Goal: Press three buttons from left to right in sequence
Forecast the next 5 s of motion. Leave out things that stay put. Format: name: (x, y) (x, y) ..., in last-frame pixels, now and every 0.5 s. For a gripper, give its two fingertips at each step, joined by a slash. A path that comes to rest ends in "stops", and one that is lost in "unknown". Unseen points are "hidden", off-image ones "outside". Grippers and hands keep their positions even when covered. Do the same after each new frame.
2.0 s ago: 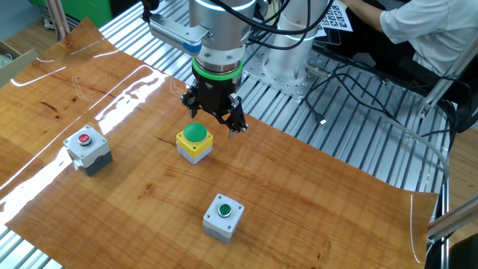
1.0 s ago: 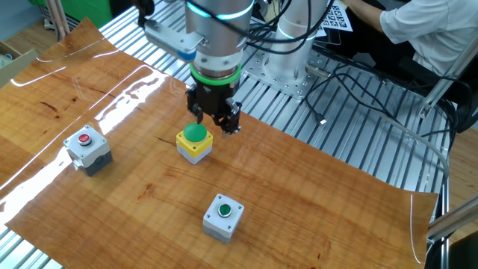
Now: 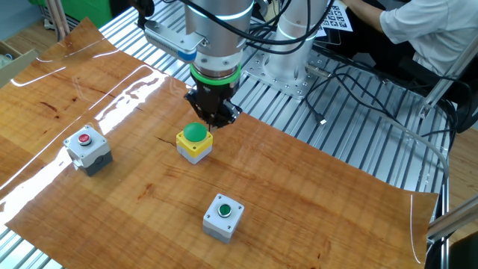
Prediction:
gripper: (210, 128)/(210, 128) (194, 127)/(194, 127) (177, 126)/(177, 126) (161, 125)/(161, 125) (146, 128)/(146, 128) (129, 134)/(129, 134) (124, 138)/(124, 138) (123, 139)/(123, 139) (124, 138)/(124, 138) (124, 138)/(124, 138) (103, 143)/(103, 143)

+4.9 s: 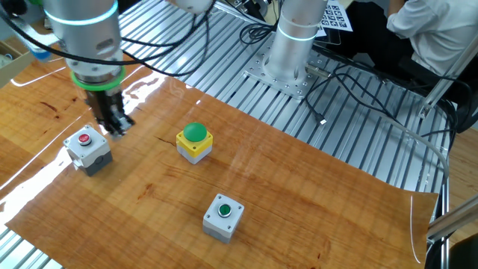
gripper: (110, 140)/(110, 140) (87, 146)/(87, 146) (87, 147)/(81, 142) (88, 149)/(78, 140) (84, 145)/(83, 144) (83, 142)/(83, 142) (83, 140)/(79, 136) (92, 141)/(82, 131) (93, 143)/(84, 133) (94, 146)/(85, 137) (95, 148)/(86, 138)

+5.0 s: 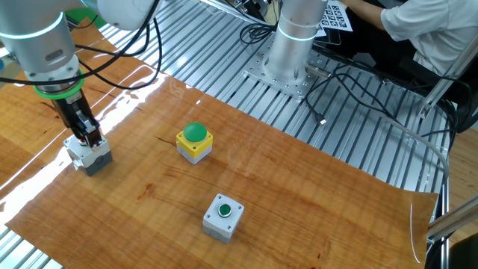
gripper: (95, 148)/(86, 138) (95, 149)/(86, 140) (96, 146)/(87, 136) (107, 135)/(97, 126) (125, 121)/(120, 117) (143, 113)/(138, 108) (158, 107)/(154, 102) (164, 108)/(159, 104) (162, 105)/(162, 105) stops

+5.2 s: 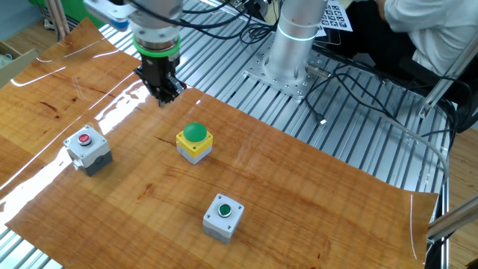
gripper: (162, 105)/(162, 105) (173, 112)/(173, 112) (184, 122)/(184, 122) (191, 126)/(191, 126) (194, 128)/(194, 128) (195, 131)/(195, 131) (195, 129)/(195, 129) (205, 123)/(205, 123) (217, 132)/(212, 127) (222, 150)/(216, 141) (224, 171)/(217, 157)

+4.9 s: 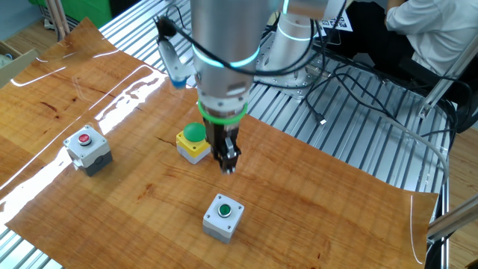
gripper: (224, 171)/(217, 157) (223, 176)/(214, 155) (223, 176)/(213, 154) (224, 174)/(211, 154) (228, 181)/(215, 161) (229, 194)/(217, 173) (228, 198)/(216, 178) (227, 204)/(215, 184) (228, 208)/(213, 182) stops

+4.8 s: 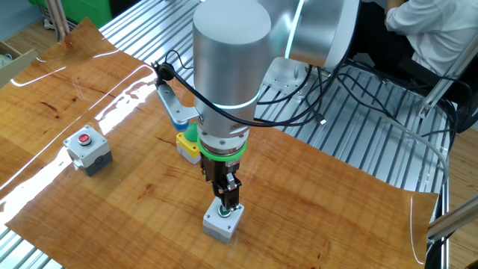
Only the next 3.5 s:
gripper: (227, 207)/(211, 181) (227, 207)/(211, 181) (226, 208)/(210, 182) (226, 209)/(209, 183) (227, 204)/(210, 178) (229, 192)/(207, 168) (215, 173)/(200, 163) (191, 155)/(190, 155)

